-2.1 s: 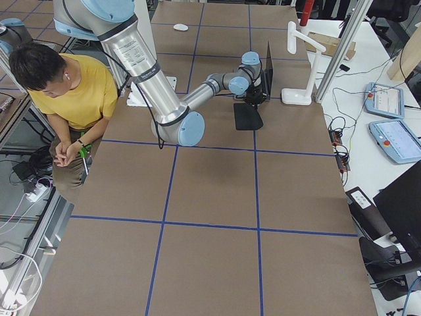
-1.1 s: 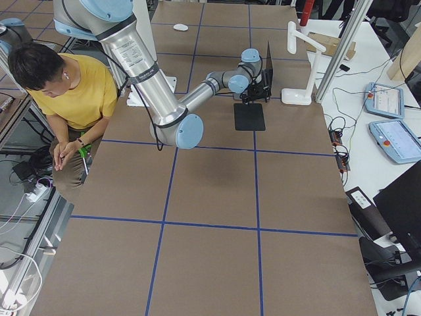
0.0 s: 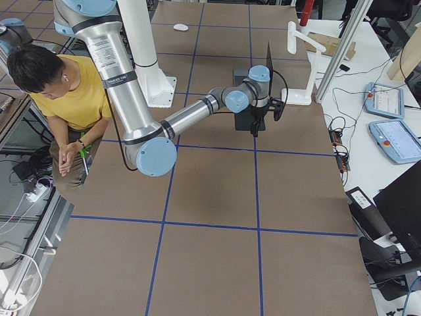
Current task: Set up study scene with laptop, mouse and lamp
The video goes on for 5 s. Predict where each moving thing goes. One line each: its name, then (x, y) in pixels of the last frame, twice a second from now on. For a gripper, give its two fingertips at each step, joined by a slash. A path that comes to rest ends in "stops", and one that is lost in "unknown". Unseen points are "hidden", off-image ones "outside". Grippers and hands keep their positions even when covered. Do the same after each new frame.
robot's left gripper: outside outside (215, 3)/(212, 8) (201, 4)/(198, 9) (192, 6)/(189, 10) (191, 8)/(187, 12) (190, 16)/(187, 21) (189, 16)/(185, 22) (188, 17)/(184, 22) (185, 20)/(181, 25) (181, 23)/(177, 29)
robot's right gripper: (261, 124)/(255, 137) (254, 153)/(255, 169) (243, 171)/(245, 190) (241, 173)/(243, 192) (240, 174)/(242, 193) stops

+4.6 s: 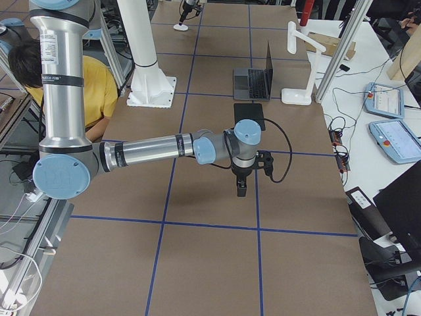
white computer mouse: (181, 27) (181, 27) (181, 27) (181, 27) (181, 27) (180, 27) (179, 27) (183, 29) (192, 35) (201, 42) (211, 50)
robot's left gripper: (183, 21)/(180, 26) (180, 23)/(177, 29) (180, 25)/(177, 30) (181, 26)/(177, 32) (180, 27)/(177, 32) (180, 28)/(177, 32) (178, 28)/(175, 31) (180, 29)/(178, 32) (188, 36)/(186, 39) (199, 43)/(198, 47) (208, 50)/(208, 54)

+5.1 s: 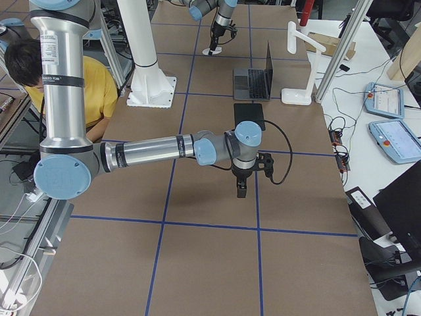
white computer mouse: (212, 51) (220, 62) (229, 75) (237, 88) (245, 100) (246, 104) (248, 107) (248, 110) stops
robot's left gripper: (209, 51)/(209, 56) (217, 62)/(217, 67) (227, 81)/(229, 86) (236, 92)/(237, 99) (242, 100)/(244, 107) (241, 106)/(244, 112) (243, 108)/(246, 114) (245, 108)/(248, 115) (244, 106)/(248, 115) (245, 104)/(248, 113) (238, 94)/(240, 102)

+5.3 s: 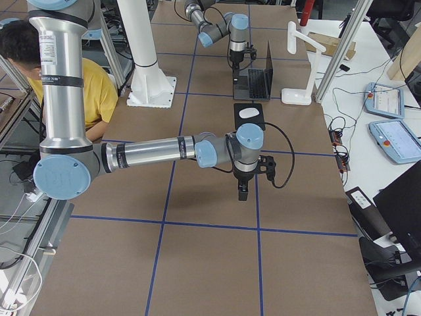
robot's left gripper: (234, 78)/(235, 85) (232, 48)/(230, 55) (237, 27)/(233, 33) (239, 6)/(234, 11) outside outside outside outside stops
robot's right gripper: (241, 179)/(241, 199) (241, 180)/(241, 199) (240, 181)/(241, 201) (240, 182)/(240, 202) (240, 182)/(240, 202) (240, 184)/(240, 204) (238, 189)/(237, 210) (235, 192)/(232, 213) (229, 192)/(226, 214) stops

